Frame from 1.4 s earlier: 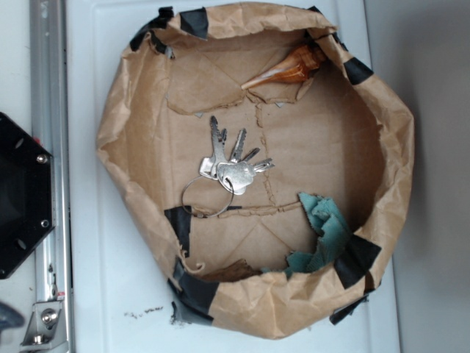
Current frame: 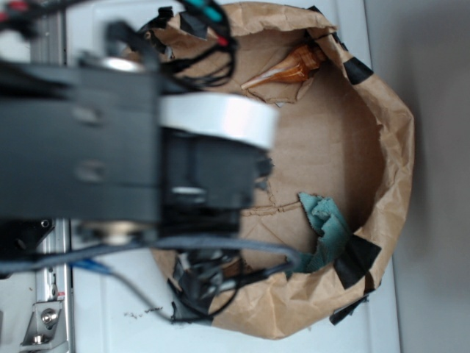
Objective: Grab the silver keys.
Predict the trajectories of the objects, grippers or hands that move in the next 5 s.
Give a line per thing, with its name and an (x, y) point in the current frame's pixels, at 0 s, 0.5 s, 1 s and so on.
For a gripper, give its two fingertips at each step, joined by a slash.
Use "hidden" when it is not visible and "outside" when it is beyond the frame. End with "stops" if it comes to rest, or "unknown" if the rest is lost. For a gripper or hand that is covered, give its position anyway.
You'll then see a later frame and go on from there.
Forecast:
silver keys on a ring: hidden hidden (226, 168) (226, 168) (226, 168) (226, 168) (226, 168) (226, 168) (226, 168) hidden (211, 166)
black robot gripper: (206, 254)/(165, 96) (207, 229)/(174, 89) (207, 215)/(180, 85) (207, 215)/(180, 85) (207, 215)/(180, 85) (235, 213)/(225, 99) (237, 229)/(230, 115) (231, 241)/(230, 129) (220, 252)/(225, 141) (232, 245)/(237, 157) (223, 196)/(223, 162)

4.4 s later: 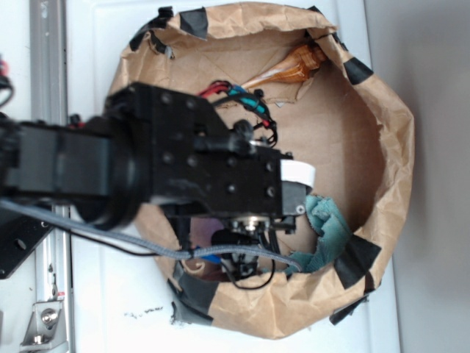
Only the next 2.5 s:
silver keys on a ring: hidden hidden (213, 161) hidden (213, 126) (212, 131)
black robot gripper: (234, 255)/(239, 157) (225, 206)/(226, 161) (222, 169)/(220, 157) (222, 169)/(220, 157) (229, 146)/(223, 136) (231, 141)/(222, 131)

